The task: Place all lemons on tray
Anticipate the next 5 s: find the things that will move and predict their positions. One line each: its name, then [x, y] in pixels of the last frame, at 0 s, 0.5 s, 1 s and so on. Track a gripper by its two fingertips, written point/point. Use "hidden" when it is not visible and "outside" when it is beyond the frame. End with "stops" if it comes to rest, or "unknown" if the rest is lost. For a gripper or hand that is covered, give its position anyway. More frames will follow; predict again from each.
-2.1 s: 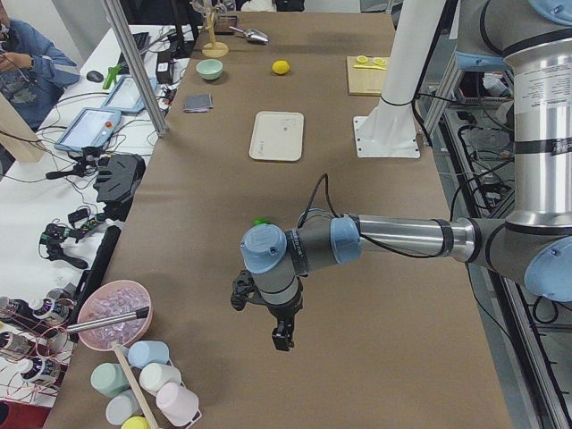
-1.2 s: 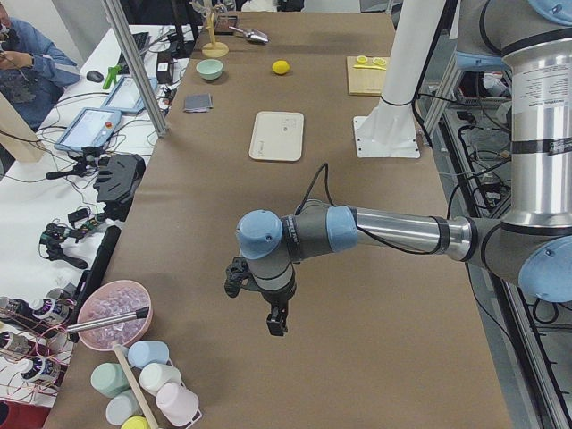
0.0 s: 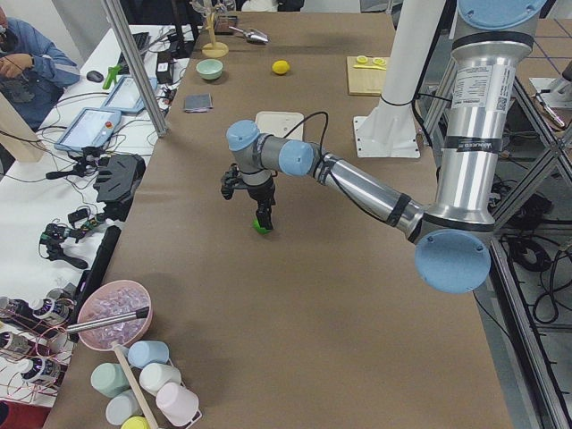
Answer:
green lime: [262, 225] [262, 225] [262, 225] [262, 225] [263, 225] [264, 224] [264, 211] [264, 195] [261, 175] [257, 150] [264, 139]
yellow lemon: [281, 67] [281, 67] [281, 67] [281, 67] [281, 67] [281, 67] [274, 76] [267, 87] [267, 100] [275, 114] [275, 117]
left gripper: [265, 229]/[269, 227] [266, 230]/[269, 227] [266, 232]/[268, 227] [265, 234]/[266, 227] [262, 232]/[264, 225] [259, 230]/[262, 224] [259, 216]/[263, 210] [259, 201]/[264, 194] [257, 180]/[262, 173] [253, 156]/[258, 148] [263, 144]/[265, 137]
right gripper: outside outside [274, 53]/[274, 49] [278, 63]/[278, 58] [280, 67]/[280, 62] [283, 71]/[282, 65] [277, 81]/[276, 74] [269, 91]/[268, 84] [270, 104]/[269, 97] [278, 118]/[277, 111] [276, 117]/[276, 111]

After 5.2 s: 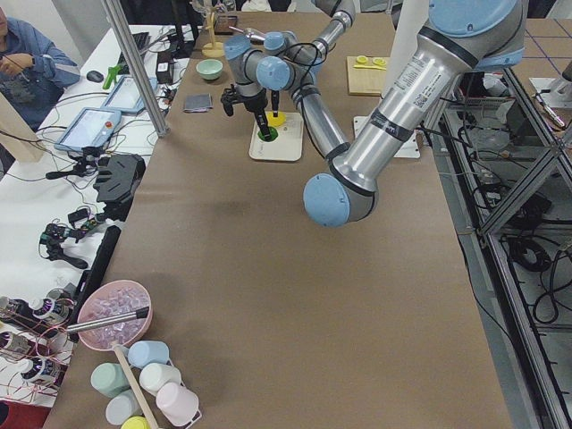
green lime: [267, 134] [278, 132] [283, 134] [279, 141] [275, 147] hidden hidden hidden hidden [275, 147] [275, 147]
left gripper: [267, 139]/[268, 131] [280, 137]/[279, 130] [286, 138]/[283, 132] [283, 145]/[279, 139] [281, 150]/[275, 143] [266, 173]/[264, 167] [252, 196]/[252, 192] [244, 225]/[246, 221] [253, 265]/[256, 261] [263, 305]/[265, 300] [273, 325]/[276, 320]
right gripper: [275, 117]/[275, 111] [264, 82]/[265, 76] [256, 60]/[258, 55] outside outside outside outside outside outside outside outside

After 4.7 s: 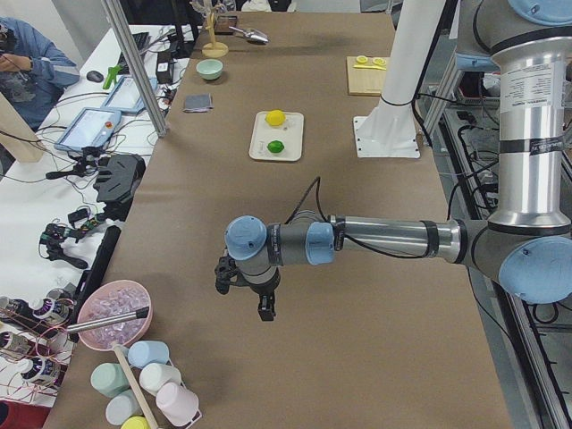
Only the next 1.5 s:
left gripper: [266, 320]/[269, 315] [278, 328]/[280, 323] [289, 336]/[290, 331] [297, 341]/[298, 337]

